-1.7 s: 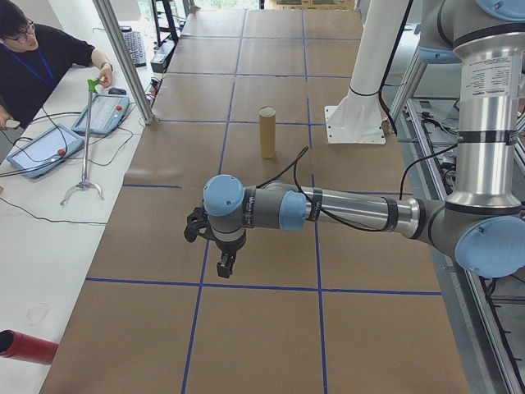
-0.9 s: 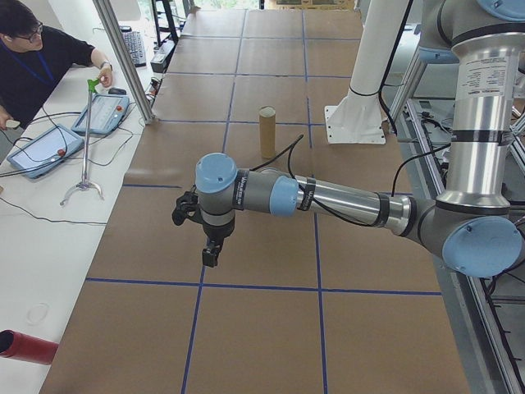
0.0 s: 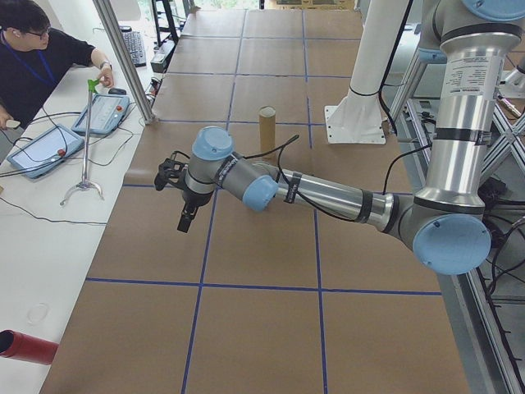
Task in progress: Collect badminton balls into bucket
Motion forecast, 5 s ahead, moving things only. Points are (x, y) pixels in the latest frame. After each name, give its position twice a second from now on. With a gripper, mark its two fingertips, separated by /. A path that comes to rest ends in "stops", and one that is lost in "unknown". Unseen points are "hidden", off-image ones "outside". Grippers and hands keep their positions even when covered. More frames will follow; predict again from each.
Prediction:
white badminton shuttlecock: hidden hidden (257, 199) (257, 199) (257, 199) (257, 199) (255, 196) (252, 194) (250, 186) (248, 165) (246, 144)
black robot gripper: (181, 231)/(185, 225) (225, 218)/(229, 211) (259, 207)/(262, 200) (267, 201)/(268, 195) (267, 202)/(268, 195) (265, 202)/(265, 196) (262, 200)/(263, 195) (259, 197)/(260, 193) (256, 188)/(257, 184) (252, 164)/(254, 160) (248, 140)/(250, 136)

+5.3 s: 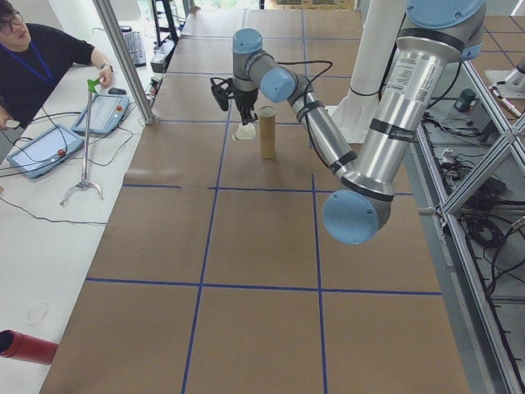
white badminton shuttlecock: (244, 132) (255, 112) (263, 97) (266, 98) (269, 99) (268, 106) (267, 111) stops
black robot gripper: (245, 126)/(248, 122) (255, 104)/(257, 101) (262, 89)/(264, 86) (265, 90)/(267, 87) (268, 92)/(270, 89) (270, 95)/(272, 91) (259, 111)/(261, 105) (217, 158)/(220, 152) (174, 205)/(178, 199) (203, 263)/(206, 257) (215, 287)/(219, 281)

